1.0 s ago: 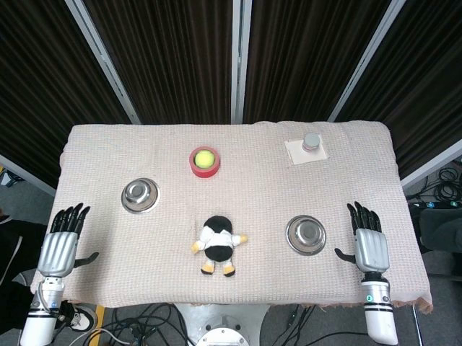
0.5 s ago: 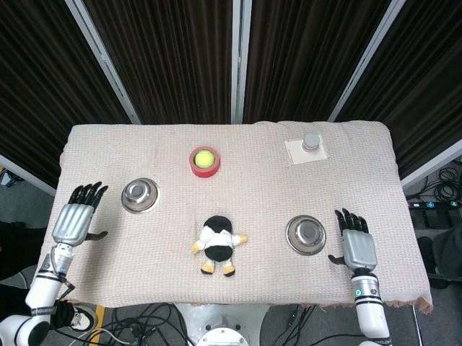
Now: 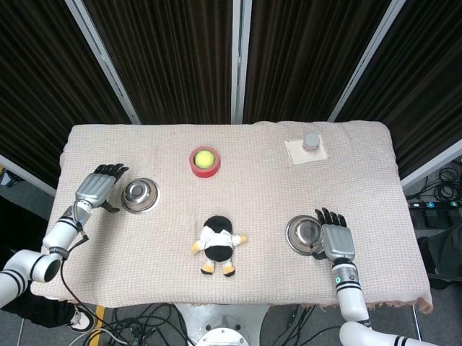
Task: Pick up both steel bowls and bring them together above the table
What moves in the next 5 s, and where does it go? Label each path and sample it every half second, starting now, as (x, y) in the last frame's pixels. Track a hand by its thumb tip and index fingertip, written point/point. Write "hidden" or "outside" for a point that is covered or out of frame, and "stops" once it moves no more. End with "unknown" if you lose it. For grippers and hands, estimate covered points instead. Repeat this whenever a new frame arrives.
steel bowl: (140, 195) (140, 195) (139, 198) (141, 190) (149, 164) (186, 179) (199, 174) (197, 175) (152, 173) (132, 190) (137, 198)
steel bowl: (305, 235) (305, 234) (302, 231) (303, 221) (306, 189) (258, 177) (217, 175) (217, 176) (266, 184) (309, 220) (306, 231)
left robot hand: (119, 210)/(128, 168) (131, 213)/(142, 173) (136, 212)/(144, 181) (138, 205)/(145, 173) (153, 182)/(142, 145) (189, 199)/(185, 160) (200, 195)/(193, 154) (198, 196)/(192, 155) (154, 193)/(147, 154) (128, 207)/(135, 172) (127, 214)/(139, 171)
right robot hand: (313, 254)/(316, 210) (310, 244)/(310, 210) (306, 242)/(304, 212) (306, 235)/(308, 204) (299, 211)/(318, 172) (247, 200)/(265, 157) (209, 199)/(220, 156) (209, 200)/(219, 156) (260, 207)/(274, 165) (308, 237)/(314, 202) (309, 247)/(312, 211)

